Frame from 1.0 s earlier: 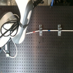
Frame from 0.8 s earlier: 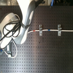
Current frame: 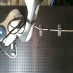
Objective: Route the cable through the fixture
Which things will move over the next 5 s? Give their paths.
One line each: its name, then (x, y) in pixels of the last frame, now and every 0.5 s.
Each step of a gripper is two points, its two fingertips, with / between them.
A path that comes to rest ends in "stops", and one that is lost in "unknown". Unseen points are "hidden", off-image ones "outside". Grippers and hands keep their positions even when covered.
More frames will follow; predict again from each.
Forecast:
white cable with colored tape marks: (30, 34) (30, 33) stops
robot's right gripper: (19, 35)/(19, 34) (22, 34)/(22, 33) (23, 33)/(24, 32) (23, 29)/(23, 29) (24, 30)/(25, 30) (24, 28)/(24, 28) (23, 28)/(24, 28) (22, 28)/(23, 29) (23, 29)/(24, 29) (24, 29)/(24, 30) (24, 30)/(25, 30)

